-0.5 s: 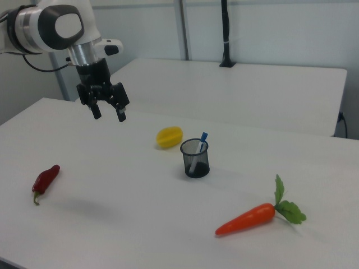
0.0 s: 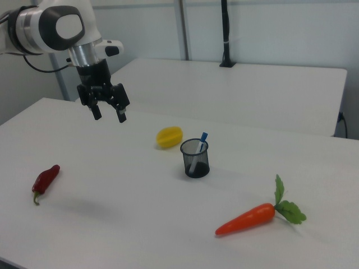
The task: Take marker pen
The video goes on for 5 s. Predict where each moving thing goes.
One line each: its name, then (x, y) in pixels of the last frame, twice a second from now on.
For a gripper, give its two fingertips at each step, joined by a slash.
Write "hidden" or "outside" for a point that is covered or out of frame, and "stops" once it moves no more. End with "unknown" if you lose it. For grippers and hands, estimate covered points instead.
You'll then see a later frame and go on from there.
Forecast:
blue and white marker pen: (198, 153) (198, 153) (198, 153) (198, 153) (198, 153) (198, 153) (199, 151) (181, 144) (164, 138) (146, 139) (129, 153)
gripper: (123, 121)/(100, 119) (146, 119)/(125, 116) (183, 125)/(165, 116) (206, 135)/(188, 127) (209, 137)/(198, 133) (208, 137)/(202, 134) (207, 135)/(203, 133) (206, 103)/(202, 101) (187, 100)/(184, 99) (147, 125)/(144, 124) (125, 144)/(122, 143)

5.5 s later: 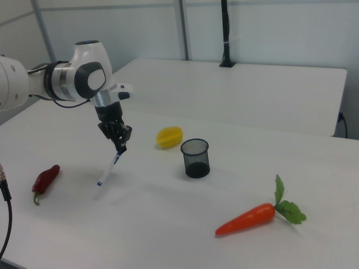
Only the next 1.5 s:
blue and white marker pen: (111, 166) (99, 166) (87, 165) (76, 165)
gripper: (124, 151)/(121, 150) (127, 151)/(114, 147) (128, 141)/(109, 137) (132, 123)/(110, 120)

